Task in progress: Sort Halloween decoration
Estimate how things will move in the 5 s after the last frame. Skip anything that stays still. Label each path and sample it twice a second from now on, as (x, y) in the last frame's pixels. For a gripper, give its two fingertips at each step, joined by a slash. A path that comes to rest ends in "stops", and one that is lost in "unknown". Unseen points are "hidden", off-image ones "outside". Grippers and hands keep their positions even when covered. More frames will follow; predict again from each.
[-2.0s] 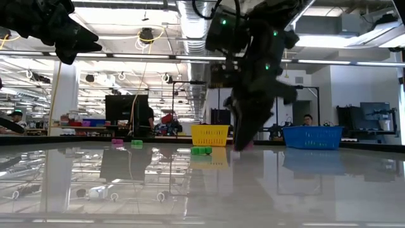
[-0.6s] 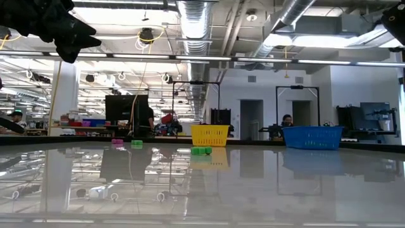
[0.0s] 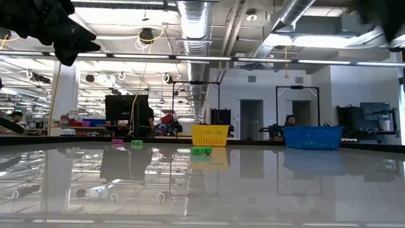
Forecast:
green toy decoration: (137, 142) (137, 142) (137, 142) (137, 142) (137, 142) (137, 142) (130, 139) (154, 93) (218, 104) (282, 114) hidden
robot's left gripper: (100, 48)/(97, 40) (101, 51)/(98, 44) (101, 50)/(98, 43) (102, 48)/(99, 40) (102, 48)/(99, 41) (102, 48)/(99, 41) (102, 47)/(99, 40) (100, 42)/(96, 34) (98, 47)/(94, 38) (96, 42)/(90, 32) (102, 45)/(99, 37)
robot's right gripper: outside (167, 61)/(177, 68) (123, 112)/(132, 115) (127, 128)/(137, 130) (131, 139)/(140, 139) (134, 143)/(139, 143) (131, 137)/(133, 138) (154, 92)/(156, 94) (225, 94)/(226, 94) (299, 105)/(300, 104) (311, 121)/(314, 120)

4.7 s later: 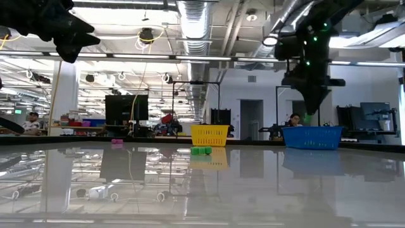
robot's left gripper: (100, 41)/(95, 32) (102, 45)/(99, 38) (104, 58)/(102, 51) (117, 58)/(114, 49) (120, 105)/(124, 104) (110, 126)/(114, 124) (47, 99)/(37, 90) outside outside outside outside
robot's right gripper: (308, 114)/(310, 114) (311, 124)/(317, 123) (283, 108)/(291, 109) (212, 40)/(219, 46) (200, 28)/(205, 34) (203, 38)/(208, 41) (206, 45)/(211, 48) (203, 46)/(209, 48) (204, 53)/(210, 55) stops

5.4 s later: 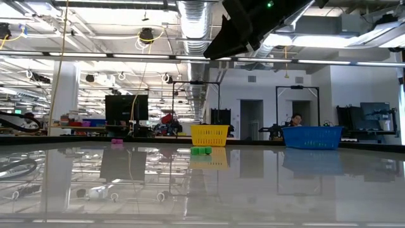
pink toy decoration: hidden hidden (153, 76) (192, 73) (211, 46) hidden hidden hidden hidden hidden hidden
robot's left gripper: outside outside (154, 72)/(153, 72) (195, 72)/(195, 72) (286, 2)/(286, 1) outside outside outside outside (210, 71)/(207, 70) (138, 96)/(139, 96)
robot's right gripper: (204, 55)/(210, 57) (207, 56)/(212, 59) (239, 51)/(245, 60) (265, 54)/(269, 60) (286, 60)/(291, 64) (295, 68)/(301, 70) (298, 69)/(304, 71) (297, 69)/(303, 70) (291, 63)/(298, 64) (284, 67)/(291, 67) (271, 63)/(278, 64)

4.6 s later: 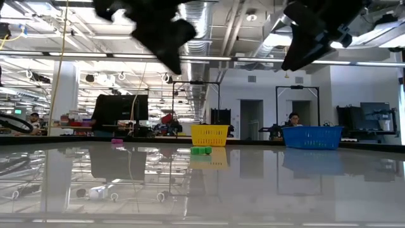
robot's left gripper: (183, 74)/(182, 74) (131, 105)/(132, 104) (115, 134)/(122, 134) (107, 134)/(113, 133) (38, 128)/(28, 116) outside outside outside outside outside (194, 81)/(194, 81)
robot's right gripper: (283, 67)/(291, 68) (267, 62)/(274, 63) (265, 66)/(272, 67) (265, 66)/(272, 67) (265, 66)/(272, 68) (261, 69)/(269, 71) (260, 64)/(267, 67) stops

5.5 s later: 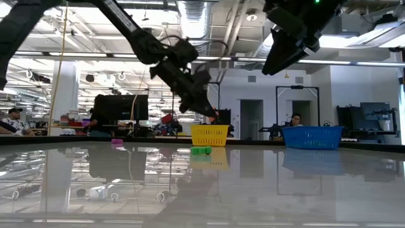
pink toy decoration: (117, 141) (117, 141) (117, 141) (117, 141) (117, 141) (117, 141) (127, 124) (153, 95) hidden hidden hidden
robot's left gripper: (214, 116)/(214, 116) (213, 118)/(216, 117) (183, 100)/(186, 98) (120, 116)/(125, 115) (117, 137)/(123, 137) (114, 144)/(118, 144) (130, 126)/(130, 125) (188, 35)/(188, 34) outside outside outside
robot's right gripper: (262, 72)/(268, 73) (265, 70)/(271, 71) (265, 69)/(271, 71) (270, 62)/(275, 66) (262, 69)/(269, 71) (262, 70)/(268, 71) (264, 71)/(270, 73) (281, 81)/(287, 81) (282, 81)/(287, 79) (287, 76)/(291, 75) (281, 77)/(287, 75)

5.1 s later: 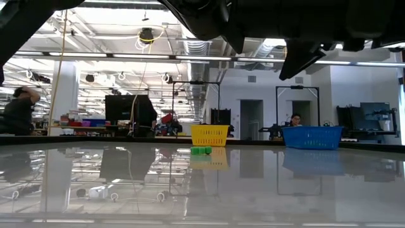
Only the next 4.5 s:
green toy decoration: (201, 151) (201, 151) (201, 151) (201, 151) (201, 151) (201, 151) (206, 136) (276, 115) (317, 102) hidden
robot's left gripper: outside outside (176, 95)/(157, 92) (186, 117)/(181, 118) (205, 138)/(202, 135) (202, 158)/(200, 159) (209, 140)/(209, 140) (283, 104)/(284, 104) (318, 104)/(318, 104) (303, 119)/(308, 118)
robot's right gripper: (281, 78)/(286, 76) (281, 78)/(287, 76) (277, 78)/(284, 77) (273, 78)/(280, 77) (273, 78)/(280, 77) (273, 78)/(280, 78) (275, 80)/(281, 79) (286, 74)/(292, 72) (308, 78)/(316, 75) (312, 71)/(320, 69)

